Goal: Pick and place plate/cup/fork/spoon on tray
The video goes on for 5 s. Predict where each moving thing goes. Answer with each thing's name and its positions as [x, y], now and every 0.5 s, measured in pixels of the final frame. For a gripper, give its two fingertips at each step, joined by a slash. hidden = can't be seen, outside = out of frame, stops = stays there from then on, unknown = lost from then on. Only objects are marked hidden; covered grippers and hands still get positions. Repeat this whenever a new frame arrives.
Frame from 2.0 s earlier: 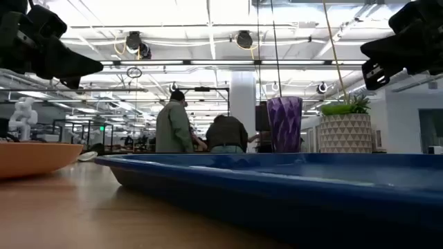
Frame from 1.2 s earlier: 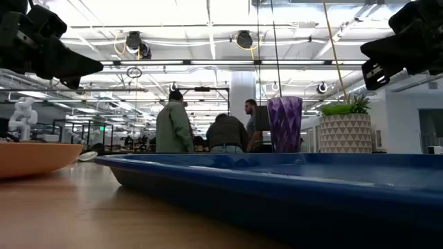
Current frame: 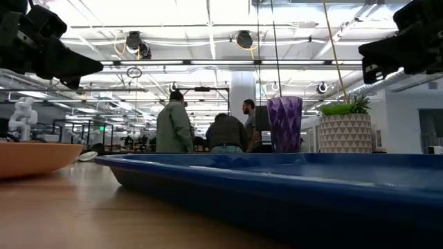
purple faceted cup: [285, 127] [285, 127] [285, 127] [285, 127] [285, 127] [285, 127] [285, 127] [285, 127] [290, 124] [298, 120] [306, 112]
robot's left gripper: [102, 67]/[100, 66] [102, 67]/[100, 66] [102, 67]/[100, 66] [103, 25]/[102, 22] outside [110, 13]/[110, 12] [146, 26]/[146, 25] [152, 26]/[153, 26] stops
robot's right gripper: [361, 49]/[361, 49] [363, 21]/[363, 21] [359, 15]/[359, 15] [362, 19]/[362, 19] outside outside [286, 35]/[284, 35] [287, 72]/[283, 73] [294, 92]/[291, 92] [300, 109]/[297, 109] [309, 89]/[309, 89]

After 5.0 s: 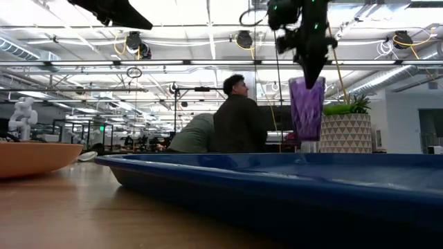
purple faceted cup: [307, 109] [324, 91] [327, 100] [327, 116] [326, 119] stops
robot's left gripper: [152, 27]/[153, 27] [153, 30]/[153, 30] [153, 28]/[154, 27] [154, 23]/[155, 23] [154, 23]/[155, 23] [154, 24]/[155, 23] [154, 24]/[154, 24] [155, 20]/[156, 19] [128, 62]/[129, 63] [133, 100]/[134, 101] [139, 94]/[138, 95]
robot's right gripper: [310, 86]/[310, 86] [326, 57]/[326, 57] [323, 65]/[323, 65] [326, 95]/[326, 95] [325, 95]/[325, 95] [320, 93]/[320, 95] [323, 73]/[322, 80] [249, 7]/[249, 20] [222, 64]/[222, 67] [220, 68]/[220, 71] outside

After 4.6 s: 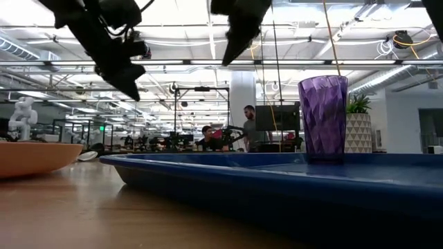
orange plate: [36, 160] [36, 160] [36, 160] [36, 160] [36, 160] [36, 160] [38, 157] [39, 155] [39, 155] [41, 154] [46, 154]
robot's left gripper: [140, 99]/[141, 99] [128, 98]/[127, 98] [76, 119]/[69, 118] [84, 133]/[49, 136] [88, 144]/[55, 148] [76, 145]/[63, 147] [78, 154]/[66, 155] [78, 159]/[70, 160] [71, 156]/[69, 156] [78, 144]/[77, 144] [83, 143]/[83, 143]
robot's right gripper: [225, 59]/[223, 63] outside [291, 2]/[280, 14] [319, 5]/[309, 19] [416, 57]/[403, 71] outside outside outside outside outside outside

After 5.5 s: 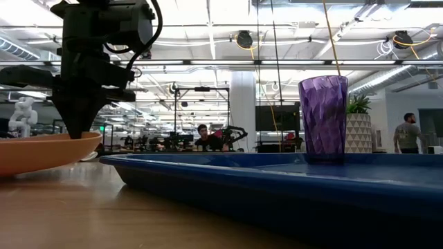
purple faceted cup: [323, 120] [323, 120] [323, 120] [323, 120] [326, 120] [334, 122] [341, 123] [340, 123] [337, 123] [319, 123] [301, 123]
orange plate: [45, 154] [45, 154] [46, 152] [48, 149] [55, 135] [67, 108] [79, 80] [119, 72] [165, 71] [178, 78] [192, 85]
blue tray: [282, 192] [282, 192] [282, 192] [282, 192] [285, 191] [295, 189] [304, 186] [299, 182] [291, 177] [260, 176] [229, 175]
robot's left gripper: [80, 143]/[79, 143] [78, 143]/[78, 143] [80, 143]/[80, 143] [79, 143]/[78, 143] [86, 127]/[86, 127] [72, 124]/[71, 123] [110, 92]/[109, 92] [133, 91]/[133, 91] [150, 89]/[150, 89] [152, 95]/[153, 95] [156, 114]/[156, 114]

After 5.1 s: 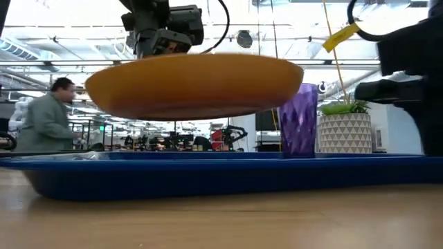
purple faceted cup: [298, 123] [289, 123] stops
orange plate: [195, 86] [204, 106] [213, 128] [213, 138] [213, 148] [213, 154] stops
robot's left gripper: [161, 114]/[161, 114] [165, 123]/[166, 123] [171, 131]/[172, 131] [171, 134]/[173, 132] [174, 129]/[176, 127] [184, 59]/[184, 57] [183, 3]/outside [162, 19]/[160, 14] [140, 78]/[140, 74] [141, 90]/[141, 87] [123, 116]/[123, 113]
robot's right gripper: outside [427, 180]/[413, 177] [418, 179]/[405, 176] [419, 178]/[405, 175] [419, 178]/[404, 175] [440, 127]/[412, 129] outside/[423, 66] [398, 62]/[384, 69] [400, 131]/[397, 134] [426, 156]/[421, 158] [406, 155]/[405, 157]

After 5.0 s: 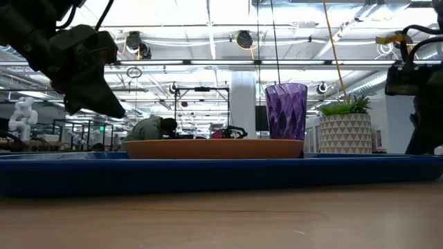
orange plate: [213, 154] [213, 154] [209, 154] [203, 154] [197, 154] [191, 154] [190, 154] [190, 154] [190, 154] [192, 154] [194, 154]
robot's left gripper: [123, 116]/[123, 113] [105, 125]/[106, 122] [102, 142]/[102, 141] [93, 156]/[93, 155] [83, 160]/[84, 160] [85, 160]/[86, 160] [94, 156]/[95, 157] [120, 115]/[121, 114] [59, 130]/[60, 130] [41, 163]/[43, 163] [70, 162]/[72, 162]
robot's right gripper: [406, 155]/[405, 157] [406, 168]/[405, 169] [399, 164]/[398, 166] [403, 165]/[402, 167] [401, 161]/[399, 165] [396, 151]/[393, 157] [398, 149]/[395, 156] [407, 158]/[404, 163] [407, 158]/[404, 163] [407, 158]/[404, 163] [411, 148]/[406, 156]

